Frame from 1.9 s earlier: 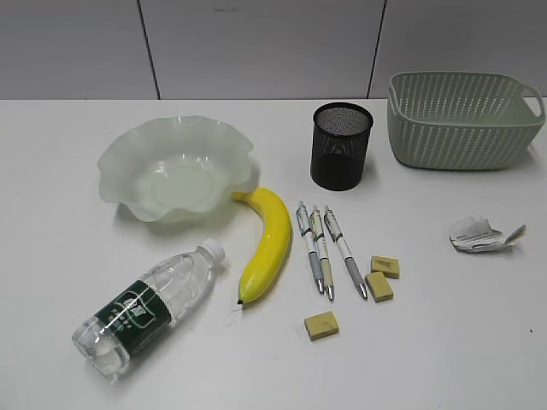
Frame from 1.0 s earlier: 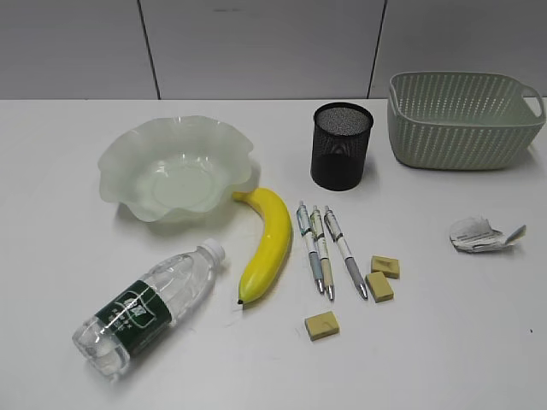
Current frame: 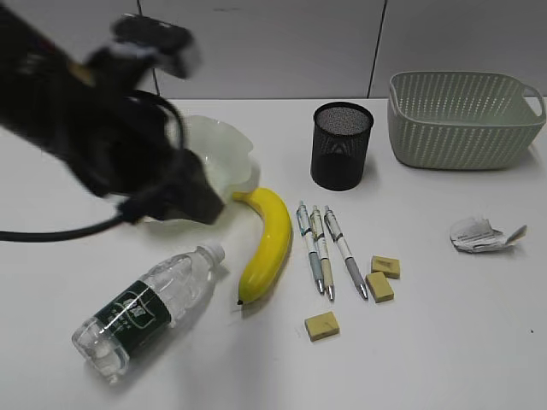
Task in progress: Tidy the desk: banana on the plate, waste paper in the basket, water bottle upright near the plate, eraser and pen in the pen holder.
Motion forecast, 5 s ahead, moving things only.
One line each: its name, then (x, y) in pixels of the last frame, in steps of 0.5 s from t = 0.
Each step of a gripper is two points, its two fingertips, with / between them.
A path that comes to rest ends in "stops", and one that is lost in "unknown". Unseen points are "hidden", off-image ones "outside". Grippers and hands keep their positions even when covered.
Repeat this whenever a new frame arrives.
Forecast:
yellow banana: (269, 243) (269, 243) (269, 243) (270, 234) (269, 192) (218, 114) (200, 139) (181, 165) (177, 170) stops
robot's left gripper: (190, 196)/(212, 212) (269, 218)/(307, 241) (251, 234)/(291, 250) (261, 250)/(285, 260) (278, 200)/(305, 206) (201, 121)/(226, 126) (178, 146)/(211, 151) (91, 80)/(130, 88) outside stops

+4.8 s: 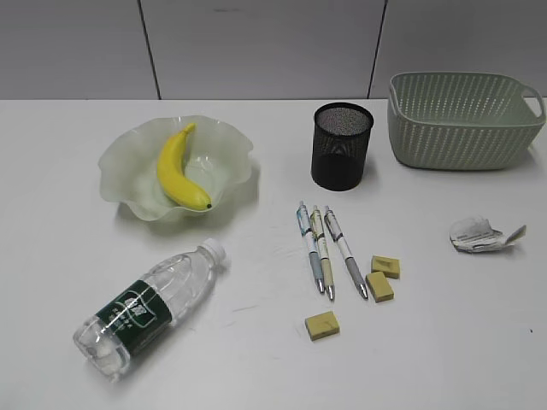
crumpled waste paper: (485, 236) (485, 236) (485, 236) (496, 197) (494, 160) (491, 133) stops
clear water bottle with green label: (149, 307) (149, 307) (149, 307) (149, 307) (149, 307) (149, 307) (149, 307) (149, 307) (154, 300) (162, 290) (151, 264)
robot's left gripper: outside outside outside outside outside outside outside outside/(10, 223) (176, 240)/(209, 264) (180, 271)/(201, 289) (161, 195)/(188, 207)
robot's right gripper: outside outside (497, 221)/(541, 234) (533, 174)/(535, 174) (516, 18)/(543, 20) outside outside stops

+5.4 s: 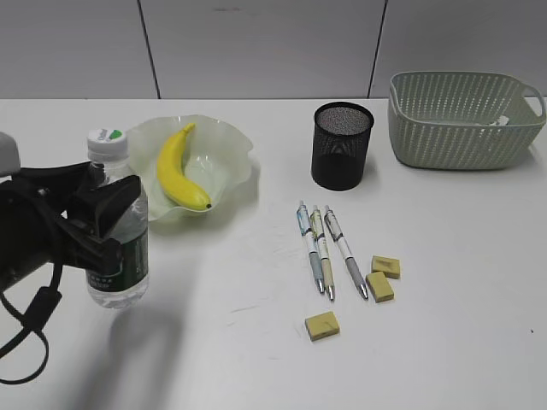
clear water bottle with green label: (116, 222) (134, 238) (131, 243) (109, 264) stops
robot's left gripper: (104, 172)/(134, 184) (126, 197)/(154, 209) (118, 200)/(150, 214) (71, 148)/(120, 162) outside outside stops
robot's right gripper: outside outside outside outside outside outside outside outside (360, 211)/(384, 205) (339, 232)/(362, 228) (329, 234)/(352, 231)

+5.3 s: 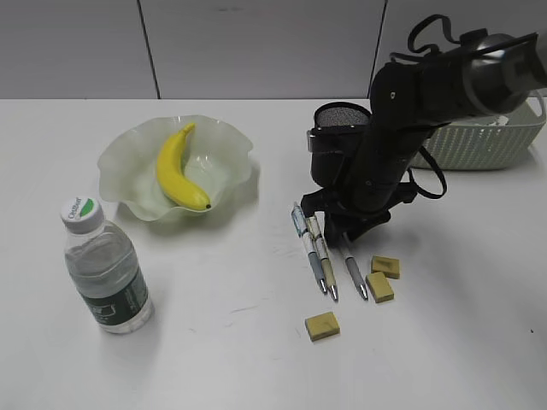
white pen with gray grip: (345, 252) (342, 198) (338, 144) (334, 90) (335, 101) (336, 115) (337, 129) stops
robot's left gripper: outside outside outside outside outside outside outside (121, 54)/(150, 63) (300, 210)/(333, 220) (282, 226)/(313, 229) (285, 234)/(312, 236)
robot's right gripper: (329, 241)/(349, 238) (336, 218)/(344, 217) outside (330, 56)/(342, 54) (336, 52)/(373, 41) outside outside stops

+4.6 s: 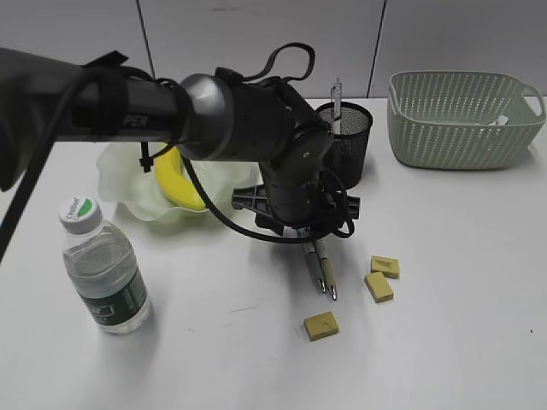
white pen with blue grip: (309, 247) (309, 247) (299, 245) (320, 171) (340, 115) (342, 123) (344, 129) (345, 133) (345, 133) (345, 133) hidden
robot's left gripper: (284, 228)/(314, 230) (285, 235)/(312, 237) (291, 234)/(304, 236) (311, 178)/(318, 178) outside/(404, 0) (358, 45)/(364, 47) (347, 64)/(369, 68) (266, 6)/(285, 14) outside/(49, 196) outside outside

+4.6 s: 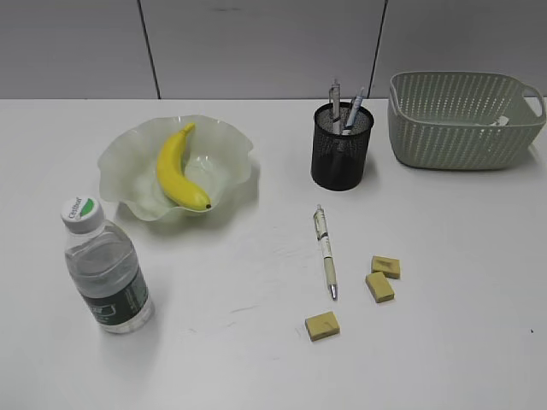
white pen with beige grip: (326, 251) (326, 251) (326, 251) (327, 239) (334, 181) (342, 122) (347, 82) (345, 135) stops
robot's left gripper: outside outside outside outside outside outside outside outside outside outside/(8, 142) (282, 238)/(303, 278)
robot's right gripper: outside outside (343, 190)/(376, 185) (310, 224)/(342, 218) (319, 235)/(327, 234) outside (342, 67)/(357, 65) (371, 38)/(410, 28) outside outside outside

